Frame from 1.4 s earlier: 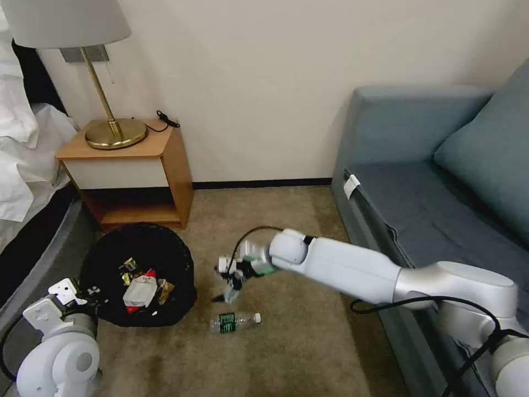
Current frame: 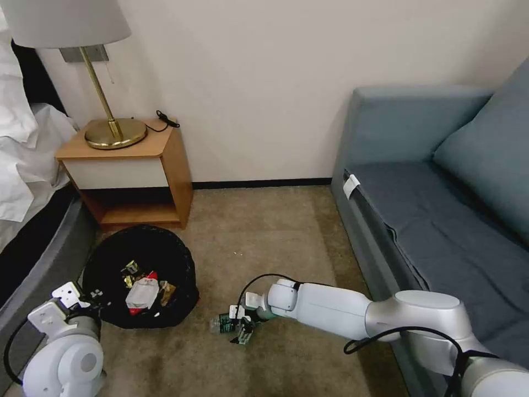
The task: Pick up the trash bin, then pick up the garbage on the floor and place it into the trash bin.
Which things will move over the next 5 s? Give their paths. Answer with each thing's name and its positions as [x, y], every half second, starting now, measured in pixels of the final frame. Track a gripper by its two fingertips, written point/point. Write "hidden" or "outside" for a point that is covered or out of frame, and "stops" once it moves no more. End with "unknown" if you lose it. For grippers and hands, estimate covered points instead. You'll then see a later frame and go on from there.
trash bin with black liner: [141, 277] [143, 278] [145, 279] [146, 278] [152, 276] [156, 273] [160, 272] [167, 282] [171, 292] [173, 296] [176, 296]
clear plastic bottle with green label: [235, 323] [230, 312] [225, 301] [207, 225] [157, 233] [145, 257] [158, 286] [165, 296] [170, 305] [173, 308] [175, 307]
robot's left gripper: [95, 291]/[96, 290] [95, 291]/[96, 291] [99, 292]/[100, 291] [101, 290]/[102, 289] [109, 288]/[110, 287] [114, 284]/[115, 284] [115, 283]/[115, 282] [128, 301]/[129, 300] [132, 310]/[133, 310] [134, 313]/[135, 312] [133, 315]/[140, 307]
robot's right gripper: [235, 310]/[233, 341] [236, 312]/[235, 331] [228, 303]/[227, 309] [215, 227]/[212, 231] [151, 230]/[146, 235] [160, 247]/[146, 259] [171, 237]/[143, 263] [169, 214]/[137, 240] [177, 212]/[144, 235] [182, 213]/[149, 235] [190, 214]/[157, 234]

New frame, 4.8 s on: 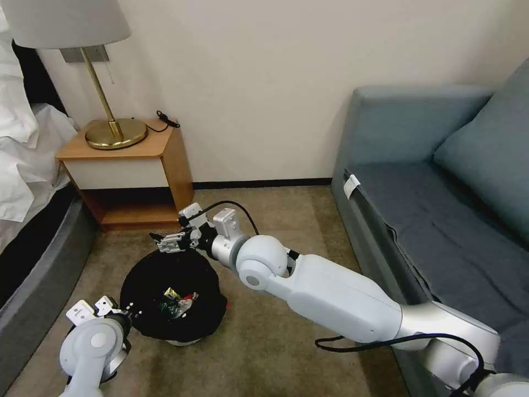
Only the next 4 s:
robot's left gripper: [134, 314]/[137, 312] [119, 313]/[138, 296] [101, 277]/[134, 257] [89, 248]/[130, 235] [91, 243]/[132, 232] [94, 243]/[136, 233] [104, 242]/[145, 232] [113, 243]/[155, 234] [112, 247]/[154, 238]
robot's right gripper: [187, 214]/[154, 235] [192, 215]/[160, 235] [210, 196]/[177, 209] [253, 160]/[221, 169] [293, 144]/[260, 152] [329, 148]/[295, 156] [363, 169]/[327, 174] [398, 179]/[357, 183] [398, 196]/[356, 201]

